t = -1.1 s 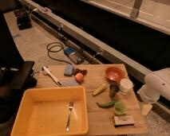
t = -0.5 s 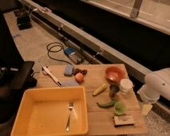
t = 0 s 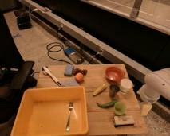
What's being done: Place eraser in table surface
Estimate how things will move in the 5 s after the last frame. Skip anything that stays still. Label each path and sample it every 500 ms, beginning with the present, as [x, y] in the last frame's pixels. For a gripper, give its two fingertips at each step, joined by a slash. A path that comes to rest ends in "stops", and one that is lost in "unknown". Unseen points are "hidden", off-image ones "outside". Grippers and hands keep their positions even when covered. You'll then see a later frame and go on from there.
robot's right gripper: [143, 114]/[138, 94] [143, 114]/[138, 94] [143, 114]/[138, 94] [143, 113]/[138, 93] [136, 113]/[130, 92] [138, 116]/[133, 96] [138, 116]/[134, 96] [140, 122]/[135, 102] [139, 128]/[134, 108] [136, 132]/[131, 112] [131, 130]/[127, 115]

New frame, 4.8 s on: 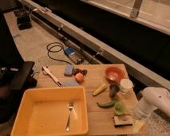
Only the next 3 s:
whiteboard eraser: [124, 121] [122, 121] [129, 119] [133, 114] [134, 114] [133, 117] [131, 120]
green plastic cup: [120, 108] [120, 108] [121, 106] [122, 104] stops
robot's right gripper: [133, 132]/[128, 113] [129, 126]/[127, 118] [134, 119]/[134, 118] [140, 114]/[140, 113] [143, 115]/[142, 114] [142, 121]/[141, 120] [139, 123]/[138, 120]

